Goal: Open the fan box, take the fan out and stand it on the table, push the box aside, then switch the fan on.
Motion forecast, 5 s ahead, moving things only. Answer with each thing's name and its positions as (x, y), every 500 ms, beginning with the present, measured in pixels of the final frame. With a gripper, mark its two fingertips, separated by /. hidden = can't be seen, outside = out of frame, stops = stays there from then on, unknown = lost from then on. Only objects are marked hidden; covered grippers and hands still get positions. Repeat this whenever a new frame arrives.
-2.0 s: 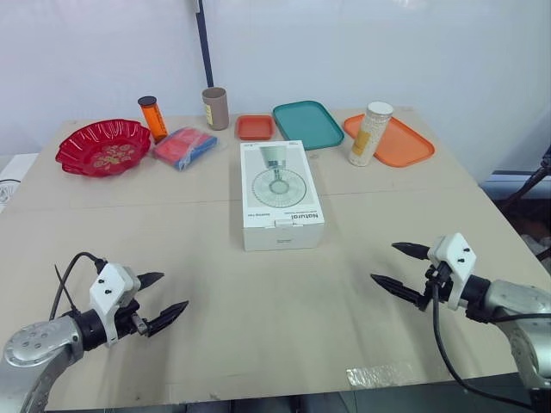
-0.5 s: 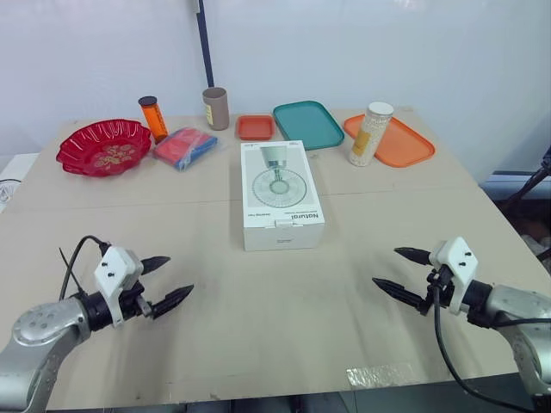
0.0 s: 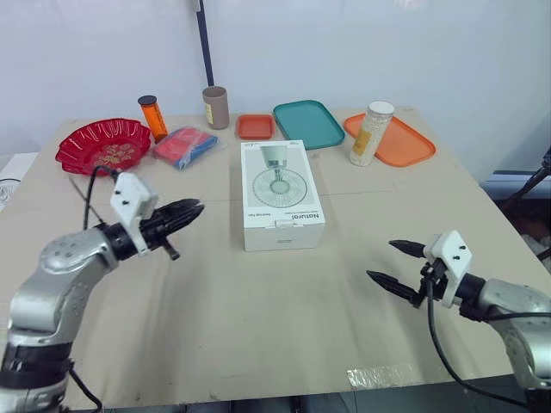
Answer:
left gripper: (200, 200)/(205, 206) (254, 184)/(256, 187) (276, 196)/(277, 199) (269, 195)/(269, 198) (269, 197)/(270, 200) (273, 198)/(273, 201) (274, 199)/(275, 202) (277, 202)/(278, 205) (280, 205)/(281, 208) (278, 206)/(279, 209) (275, 207)/(275, 210)
right gripper: (388, 242)/(366, 272) (382, 236)/(359, 265) (375, 237)/(351, 266) (361, 219)/(337, 251) (325, 202)/(304, 240) (311, 195)/(292, 231) (302, 190)/(284, 226) (302, 186)/(282, 220) (317, 179)/(295, 212) (313, 178)/(291, 211) (306, 179)/(284, 211)

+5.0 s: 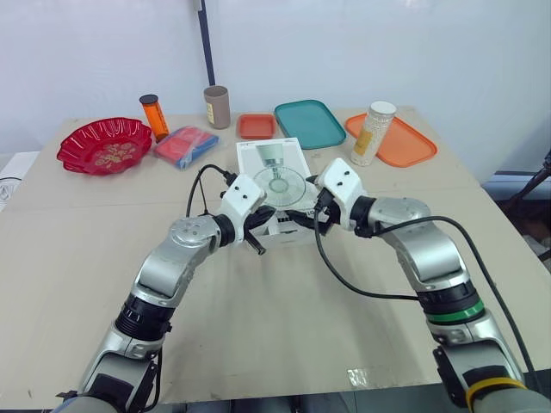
left gripper: (275, 207)/(275, 210) (272, 206)/(273, 209) (272, 206)/(273, 209) (271, 206)/(272, 209) (270, 205)/(270, 208) (268, 204)/(268, 206) (266, 202)/(266, 205) (260, 199)/(261, 202) (249, 194)/(249, 196) (235, 197)/(236, 200) (230, 200)/(232, 203)
right gripper: (306, 179)/(284, 211) (330, 200)/(312, 234) (316, 220)/(306, 261) (317, 241)/(311, 283) (319, 251)/(313, 291) (321, 243)/(311, 279) (323, 235)/(309, 267) (322, 230)/(308, 261) (318, 232)/(307, 265) (311, 222)/(301, 255) (302, 205)/(289, 235)

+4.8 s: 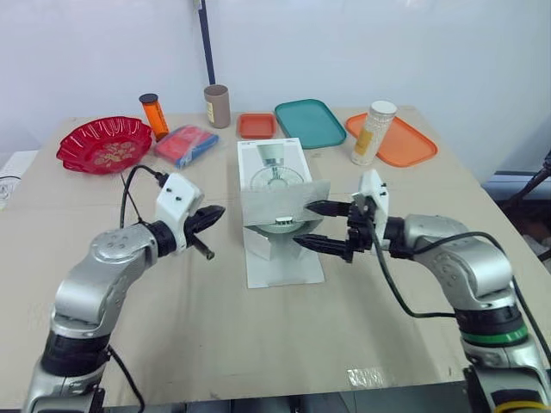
left gripper: (224, 206)/(226, 210) (239, 190)/(241, 194) (266, 195)/(267, 198) (267, 196)/(268, 199) (268, 197)/(269, 200) (272, 199)/(272, 202) stops
right gripper: (305, 206)/(293, 238) (299, 202)/(283, 231) (298, 202)/(282, 231) (291, 224)/(284, 239) (285, 245)/(285, 248) (297, 248)/(297, 251) (308, 249)/(308, 253) (311, 248)/(311, 251) (314, 246)/(314, 250) (316, 234)/(316, 237) (316, 223)/(316, 227)

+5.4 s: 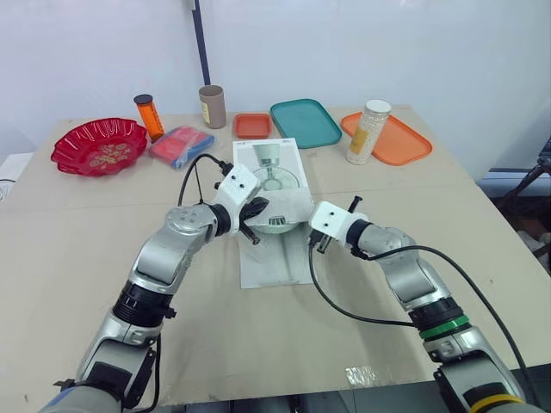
left gripper: (269, 200)/(269, 202) (269, 200)/(270, 203) (270, 200)/(271, 203) (272, 194)/(273, 197) (285, 221)/(286, 225) (278, 249)/(279, 252) (260, 250)/(261, 253) (256, 247)/(257, 250) (258, 248)/(259, 251) (247, 246)/(248, 249) (226, 237)/(227, 239)
right gripper: (311, 221)/(311, 225) (302, 208)/(302, 211) (294, 195)/(294, 197) (292, 195)/(291, 198) (290, 200)/(289, 203) (286, 200)/(285, 203) stops

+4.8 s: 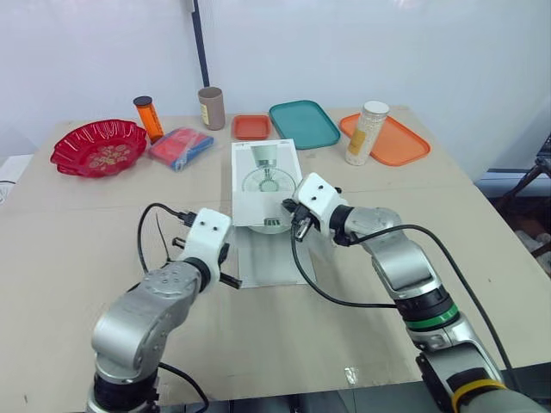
left gripper: (228, 243)/(229, 245) (223, 228)/(224, 231) (227, 219)/(228, 221) (232, 219)/(232, 221) (229, 226)/(229, 229) (212, 238)/(212, 241) (213, 244)/(213, 248) (238, 244)/(238, 248) (259, 235)/(258, 242) (267, 229)/(266, 238) (268, 227)/(266, 237)
right gripper: (282, 201)/(282, 204) (282, 202)/(282, 205) (280, 203)/(279, 205) (281, 203)/(280, 206) (281, 203)/(280, 206) (276, 204)/(275, 207) stops

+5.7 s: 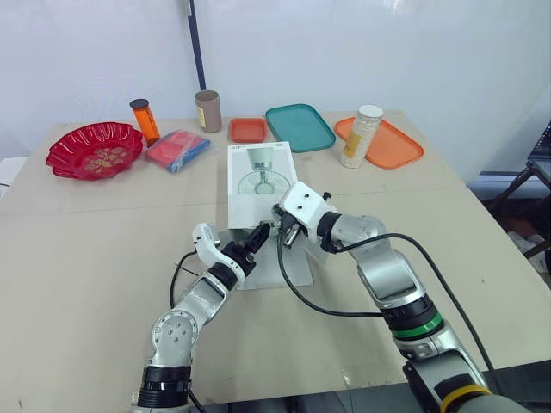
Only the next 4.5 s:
white fan box: (265, 204) (265, 204) (265, 204) (264, 203) (261, 205) (258, 207) stops
mint green desk fan: (263, 199) (263, 199) (263, 199) (263, 199) (261, 203) (258, 211) (256, 219) (255, 226) (254, 231) (254, 235)
left gripper: (269, 224)/(267, 235) (271, 224)/(269, 234) (273, 225)/(271, 233) (270, 226)/(269, 230) (266, 230)/(265, 233) (261, 240)/(261, 244) (257, 254)/(257, 257) (256, 262)/(256, 266) (250, 264)/(250, 269) (244, 265)/(244, 272)
right gripper: (274, 206)/(273, 208) (274, 206)/(273, 208) (273, 206)/(272, 208) (272, 206)/(271, 209) (269, 208)/(268, 211) (265, 209)/(264, 212) stops

